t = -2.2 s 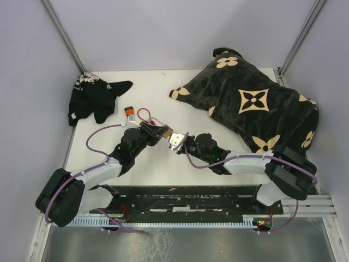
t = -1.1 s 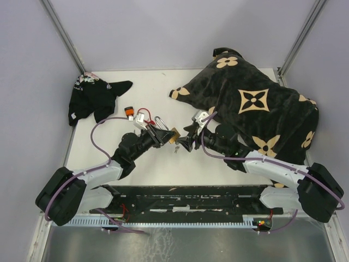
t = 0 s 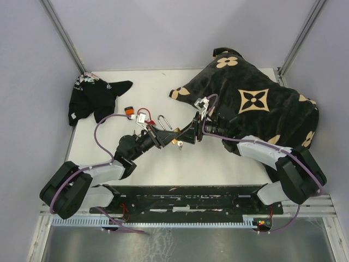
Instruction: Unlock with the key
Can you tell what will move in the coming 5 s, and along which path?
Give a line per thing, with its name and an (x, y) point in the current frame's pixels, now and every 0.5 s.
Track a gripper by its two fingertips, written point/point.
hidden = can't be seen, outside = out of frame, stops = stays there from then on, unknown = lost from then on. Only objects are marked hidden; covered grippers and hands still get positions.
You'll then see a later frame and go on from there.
brass padlock with long shackle: (171, 130) (170, 130) (169, 129) (168, 129) (169, 129) (170, 131) (173, 137) (180, 140) (184, 140) (181, 143) (178, 143)
silver keys: (180, 145) (180, 145) (180, 145) (180, 145) (180, 142) (182, 142) (184, 147) (189, 150) (192, 149) (190, 150) (188, 151)
robot's left gripper: (177, 132)/(178, 132) (177, 131)/(177, 131) (176, 130)/(176, 130) (175, 130)/(176, 130) (175, 129)/(175, 129) (167, 128)/(173, 127) (150, 137)/(160, 132) (142, 140)/(155, 133) (141, 141)/(155, 134) (153, 130)/(167, 126) (165, 131)/(178, 129)
robot's right gripper: (177, 138)/(179, 133) (176, 137)/(176, 134) (176, 136)/(176, 133) (176, 138)/(176, 135) (175, 135)/(175, 135) (177, 133)/(177, 133) (180, 138)/(180, 138) (185, 145)/(186, 145) (190, 141)/(192, 141) (186, 143)/(187, 143) (184, 144)/(185, 144)

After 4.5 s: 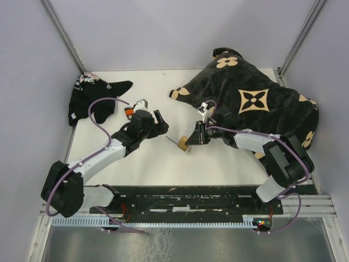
brass padlock with long shackle: (181, 143) (178, 143) (181, 141) (183, 139) (181, 142) (177, 139) (177, 136) (179, 137) (185, 137) (192, 134) (194, 134)
silver keys: (189, 150) (188, 151) (189, 151) (190, 150) (192, 149) (188, 145) (188, 144) (190, 146) (193, 147) (197, 146) (197, 146)
robot's left gripper: (154, 130)/(167, 126) (166, 131)/(178, 130) (162, 137)/(174, 135) (160, 137)/(172, 135) (160, 134)/(171, 130) (167, 136)/(173, 131) (169, 135)/(171, 131) (169, 136)/(171, 133) (164, 138)/(170, 133) (145, 133)/(156, 127) (136, 128)/(148, 121)
robot's right gripper: (186, 143)/(187, 143) (184, 144)/(185, 144) (184, 143)/(186, 143) (188, 142)/(189, 142) (187, 143)/(188, 143) (183, 139)/(184, 139) (185, 136)/(186, 136) (186, 137)/(187, 137) (193, 141)/(194, 141) (200, 136)/(204, 136) (203, 135)/(215, 133)

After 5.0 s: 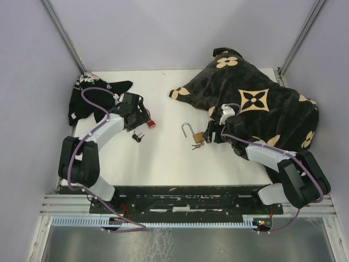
orange and black padlock: hidden (129, 113) (129, 113) (133, 117) (160, 138) (168, 146) (168, 149) hidden (167, 145) stops
robot's left gripper: (135, 127)/(147, 120) (122, 112)/(134, 105) (124, 114)/(133, 110) (126, 117)/(134, 115) (161, 136)/(169, 138) (170, 147)/(179, 151) (163, 146)/(176, 152) (150, 148)/(163, 152) (144, 144)/(158, 145) (144, 142)/(158, 141) (126, 136)/(139, 131)

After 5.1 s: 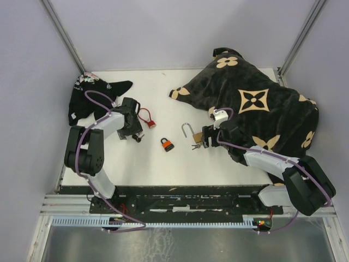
black-headed keys: (137, 136) (140, 138) (145, 140) (158, 135) (167, 135) (169, 136) (170, 137) (171, 137) (172, 135) (176, 135) (184, 137)
robot's left gripper: (126, 138)/(138, 133) (133, 137)/(136, 136) (139, 135)/(142, 133) (157, 130)/(160, 129) (166, 131)/(169, 130) (167, 132)/(170, 130) (168, 132)/(170, 131) (169, 133)/(172, 131) (172, 132)/(174, 130) (166, 132)/(174, 126) (163, 137)/(173, 131)
robot's right gripper: (202, 138)/(216, 133) (202, 139)/(215, 134) (195, 140)/(208, 134) (184, 137)/(195, 130) (171, 138)/(180, 131) (170, 135)/(176, 129) (173, 137)/(180, 131) (171, 137)/(177, 132) (172, 133)/(172, 133) (175, 133)/(175, 133) (185, 134)/(185, 134)

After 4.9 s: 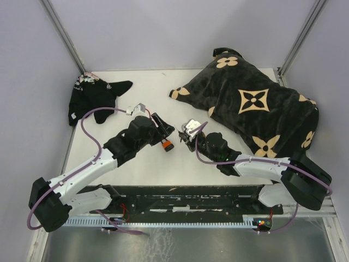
black-headed keys: (181, 136) (193, 140) (193, 140) (193, 140) (191, 143) (179, 151) (174, 145) (170, 142) stops
robot's left gripper: (164, 134)/(173, 128) (162, 144)/(175, 139) (161, 148)/(174, 145) (158, 146)/(167, 145) (157, 137)/(167, 136) (158, 132)/(167, 131) (160, 130)/(170, 128) stops
robot's right gripper: (180, 133)/(180, 133) (191, 137)/(191, 137) (192, 136)/(192, 136) (192, 136)/(192, 136) (190, 140)/(190, 140) (180, 149)/(180, 149) (173, 145)/(173, 145) (169, 141)/(169, 141) (170, 137)/(170, 137) (170, 141)/(170, 141) (170, 140)/(170, 140)

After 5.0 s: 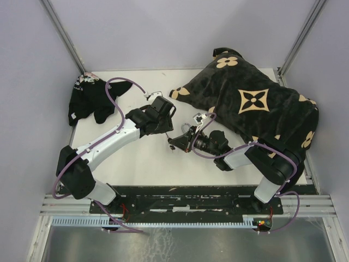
black-headed keys: (171, 142) (171, 141) (171, 142) (170, 143) (169, 143) (171, 142) (171, 140) (172, 139) (173, 137) (173, 135) (174, 134)
robot's left gripper: (160, 129)/(170, 127) (160, 129)/(170, 127) (160, 131)/(169, 128) (158, 133)/(167, 129) (159, 134)/(167, 129) (160, 133)/(168, 128) (161, 133)/(170, 129) (164, 134)/(172, 129) (164, 132)/(172, 127) (166, 130)/(173, 125) (168, 126)/(173, 122)
robot's right gripper: (170, 140)/(170, 140) (171, 139)/(171, 139) (171, 139)/(171, 139) (170, 140)/(170, 140) (168, 140)/(168, 140) (170, 138)/(170, 138) (170, 137)/(170, 137) (171, 135)/(171, 135) (171, 133)/(171, 133) (172, 131)/(172, 131) (173, 129)/(173, 129)

